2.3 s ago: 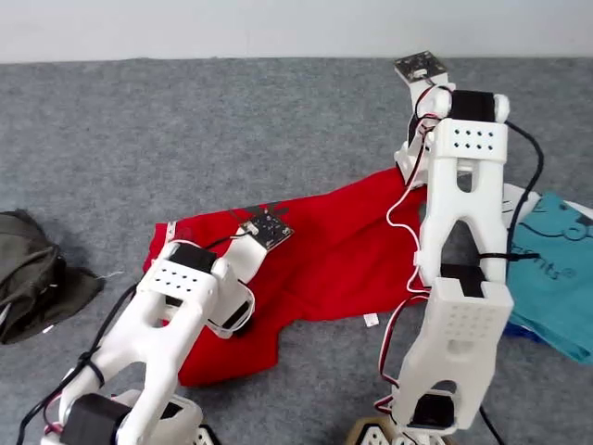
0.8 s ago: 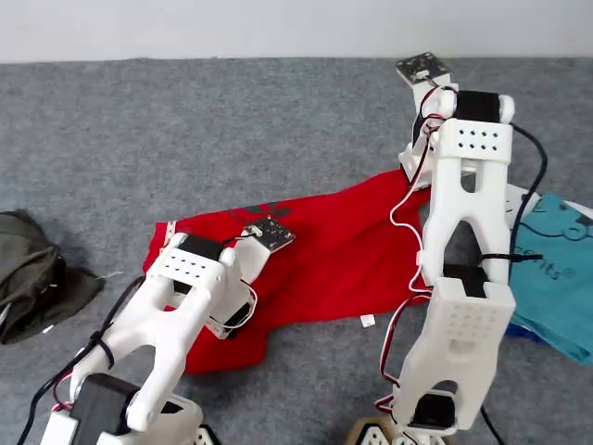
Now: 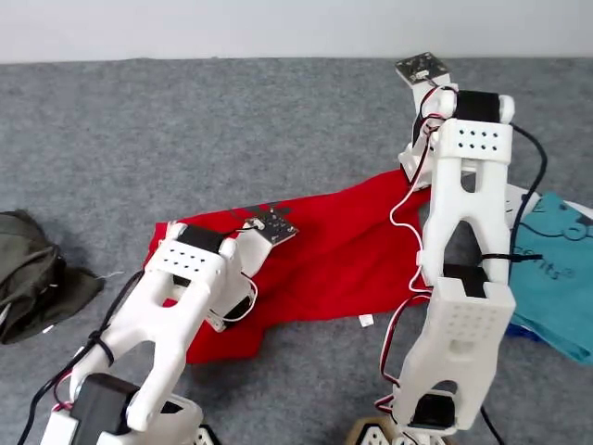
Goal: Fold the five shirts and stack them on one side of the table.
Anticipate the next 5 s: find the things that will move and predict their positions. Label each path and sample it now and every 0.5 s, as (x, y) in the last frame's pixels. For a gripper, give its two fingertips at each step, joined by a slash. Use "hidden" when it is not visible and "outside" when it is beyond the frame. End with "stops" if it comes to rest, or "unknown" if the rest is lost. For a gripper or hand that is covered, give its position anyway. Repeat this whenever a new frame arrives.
red T-shirt: (287, 271) (287, 273) (289, 271) (257, 227) (226, 184) (231, 193) (260, 227) (284, 220) (287, 195) (284, 220) (281, 244)
left gripper: (215, 323)/(221, 326) (215, 324)/(221, 328) (208, 302)/(214, 306) (121, 206)/(129, 209) (35, 111)/(45, 113) (11, 66)/(21, 70) (50, 59)/(57, 66) (148, 61)/(155, 67) (158, 55)/(164, 59) (158, 129)/(165, 133) (159, 204)/(166, 208)
right gripper: (421, 186)/(427, 184) (421, 186)/(427, 184) (423, 179)/(430, 177) (450, 150)/(458, 148) (477, 121)/(487, 119) (489, 132)/(500, 130) (483, 161)/(492, 159) (447, 149)/(455, 147) (440, 119)/(447, 117) (430, 174)/(437, 173) (421, 230)/(427, 229)

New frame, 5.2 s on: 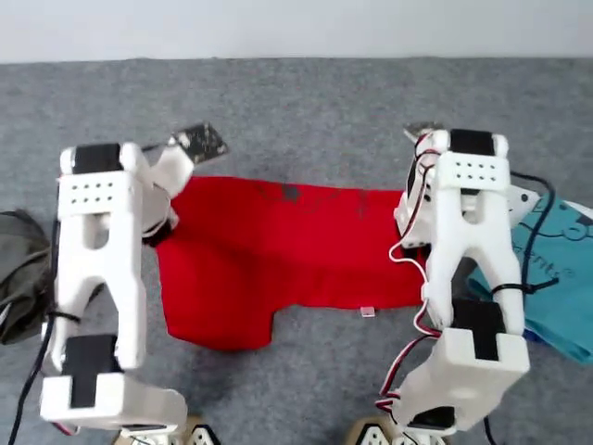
left gripper: (159, 234)/(166, 237) (159, 271)/(166, 274) (156, 308)/(162, 311) (139, 302)/(149, 310) (119, 301)/(143, 310) (103, 304)/(136, 313) (103, 312)/(135, 320) stops
right gripper: (417, 252)/(423, 251) (414, 276)/(421, 276) (421, 278)/(429, 279) (425, 259)/(449, 261) (413, 258)/(441, 258) (402, 254)/(432, 252) (400, 239)/(428, 234) (411, 201)/(438, 198) (407, 224)/(433, 220) (398, 262)/(424, 257) (394, 292)/(418, 287)

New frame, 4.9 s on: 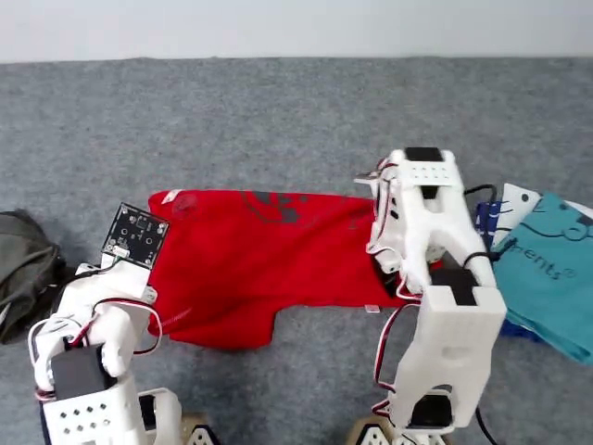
left gripper: (104, 311)/(135, 319) (104, 311)/(135, 319) (104, 311)/(135, 319) (104, 311)/(135, 319) (104, 311)/(135, 319) (104, 311)/(134, 319) (68, 316)/(97, 317) (40, 323)/(68, 320) stops
right gripper: (391, 293)/(416, 287) (406, 287)/(426, 285) (420, 282)/(436, 282) (435, 276)/(447, 280) (432, 291)/(443, 294) (431, 282)/(447, 286) (392, 269)/(411, 263) (298, 297)/(312, 279) (234, 318)/(242, 296) (223, 310)/(228, 300) (239, 276)/(244, 269)

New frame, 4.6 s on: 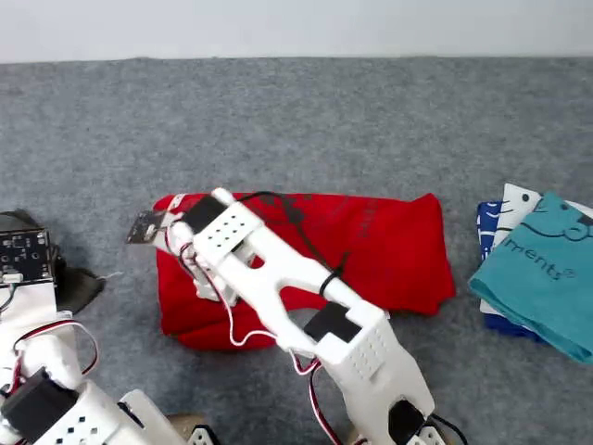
right gripper: (224, 307)/(228, 300) (243, 268)/(247, 261) (267, 250)/(272, 244) (249, 257)/(254, 251) (221, 270)/(226, 263) (205, 273)/(211, 265) (209, 264)/(219, 250) (213, 254)/(226, 235) (235, 260)/(248, 243) (256, 266)/(270, 251) (254, 265)/(268, 249)

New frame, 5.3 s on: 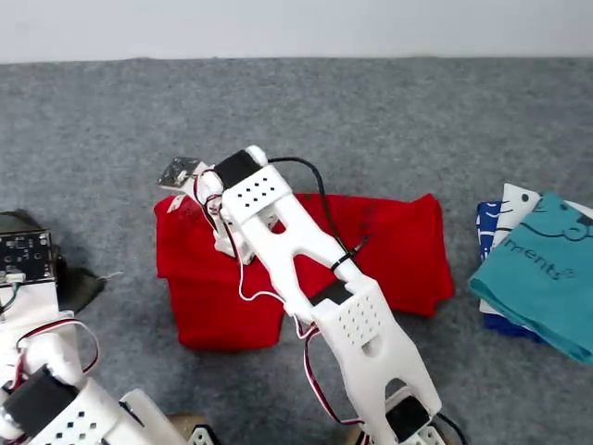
red T-shirt: (290, 261) (290, 261) (291, 260) (292, 259) (295, 257) (299, 254) (303, 251) (304, 250) (304, 250) (309, 250) (310, 251)
right gripper: (244, 261)/(258, 245) (243, 265)/(257, 248) (233, 295)/(243, 282) (223, 325)/(229, 316) (220, 319)/(224, 312) (220, 288)/(225, 281) (220, 257)/(226, 250) (293, 263)/(306, 255) (383, 277)/(406, 270) (418, 294)/(438, 296) (423, 277)/(447, 279)

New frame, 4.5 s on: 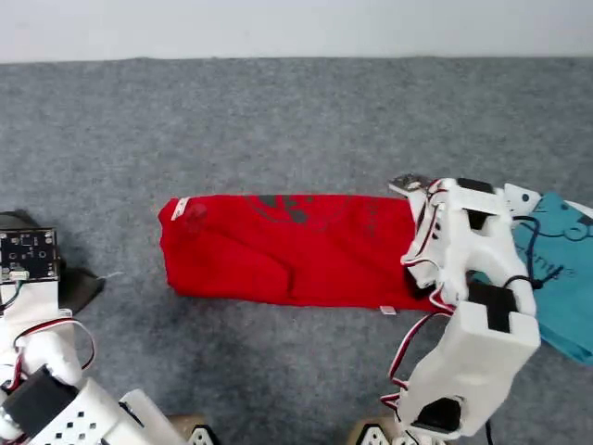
red T-shirt: (309, 250) (310, 251) (310, 251) (303, 250) (269, 246) (241, 239) (234, 243) (234, 244) stops
right gripper: (418, 294)/(438, 296) (423, 277)/(447, 279) (423, 269)/(435, 271) (409, 256)/(417, 256) (323, 234)/(330, 229) (218, 247)/(224, 240) (182, 254)/(188, 246) (217, 242)/(227, 232) (219, 233)/(232, 220) (198, 226)/(213, 210) (170, 245)/(183, 226)

